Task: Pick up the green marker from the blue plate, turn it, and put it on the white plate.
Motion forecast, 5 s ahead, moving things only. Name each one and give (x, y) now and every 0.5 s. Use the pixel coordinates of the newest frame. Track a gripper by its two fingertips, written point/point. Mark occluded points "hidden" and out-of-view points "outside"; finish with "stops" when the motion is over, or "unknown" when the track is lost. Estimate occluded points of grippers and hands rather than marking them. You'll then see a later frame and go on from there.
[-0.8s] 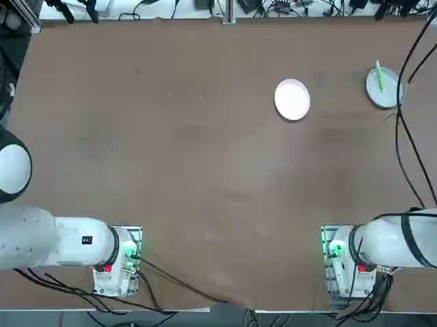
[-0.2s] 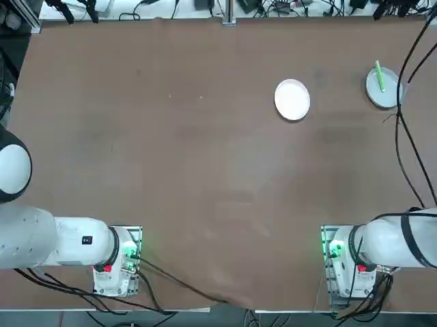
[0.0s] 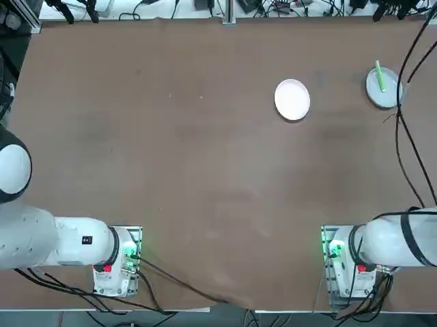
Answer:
green marker: (380, 76) (380, 76) (380, 76) (380, 76) (380, 76) (380, 76) (381, 76) (382, 72) (378, 61) (347, 58) (316, 55)
right gripper: (375, 21)/(400, 18) (381, 31)/(403, 29) (383, 46)/(403, 44) (382, 60)/(400, 59) (379, 69)/(395, 68) (376, 77)/(390, 76) (376, 79)/(386, 78) (378, 76)/(385, 75) (373, 65)/(380, 65) (342, 61)/(348, 63) (311, 57)/(317, 61)

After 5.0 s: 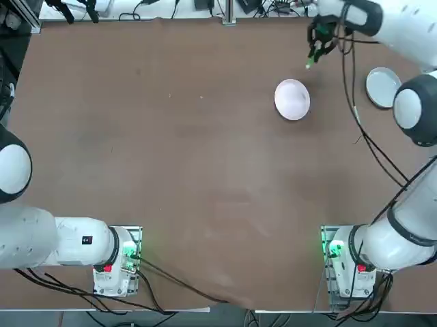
green marker: (316, 55) (302, 67) (292, 79) (292, 86) (292, 93) (293, 97) stops
right gripper: (311, 57)/(317, 61) (298, 68)/(302, 74) (288, 79)/(291, 85) (288, 85)/(291, 92) (289, 91)/(291, 98) (294, 76)/(300, 87) (305, 50)/(316, 66) (333, 28)/(350, 39) (361, 10)/(382, 19) (374, 9)/(398, 15) (381, 14)/(408, 16)

